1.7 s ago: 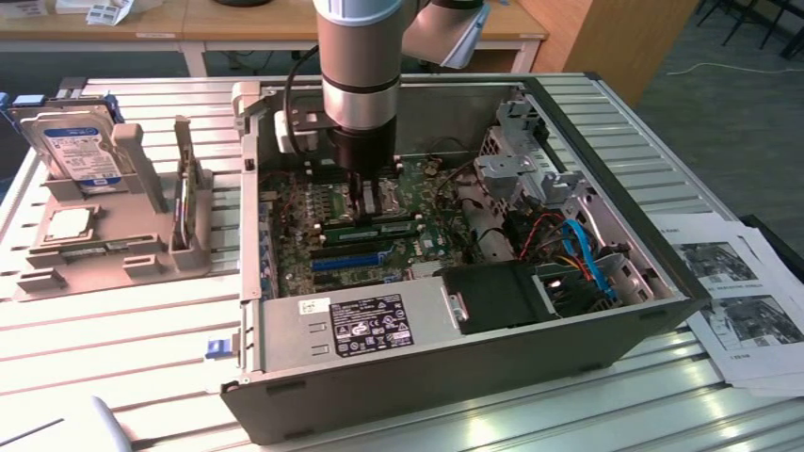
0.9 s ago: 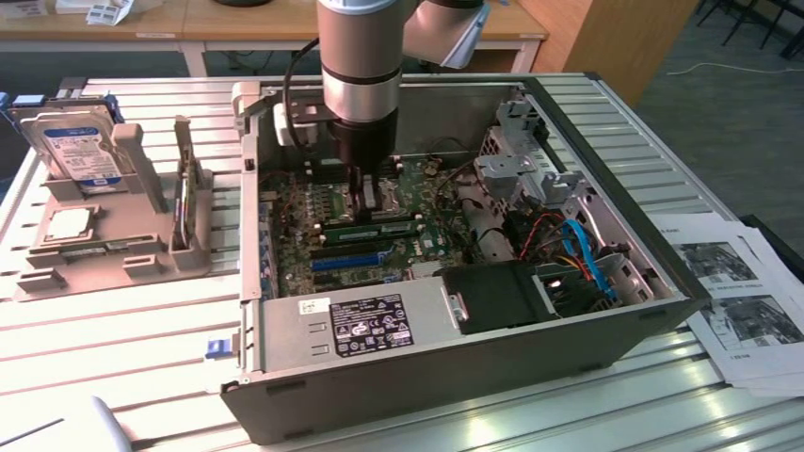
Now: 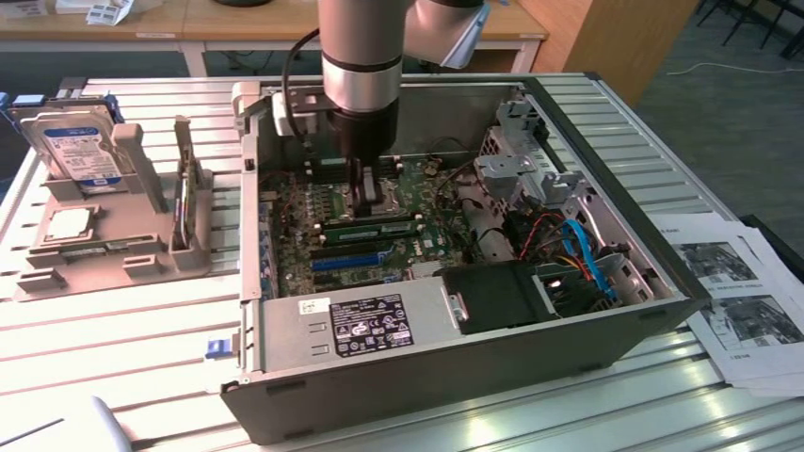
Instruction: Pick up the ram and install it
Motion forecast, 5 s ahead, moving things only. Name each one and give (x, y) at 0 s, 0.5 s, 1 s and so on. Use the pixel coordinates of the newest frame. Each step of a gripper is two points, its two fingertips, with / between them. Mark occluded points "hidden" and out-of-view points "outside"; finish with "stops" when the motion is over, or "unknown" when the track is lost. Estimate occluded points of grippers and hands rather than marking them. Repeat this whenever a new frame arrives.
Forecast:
black robot gripper: (362, 215)/(362, 212) (362, 212)/(362, 209) (362, 209)/(362, 206) (361, 206)/(361, 203) (361, 202)/(361, 200) (360, 198)/(360, 196) (359, 194)/(359, 191) (359, 192)/(359, 189) (360, 191)/(360, 188) (365, 190)/(365, 187) (367, 186)/(367, 183)

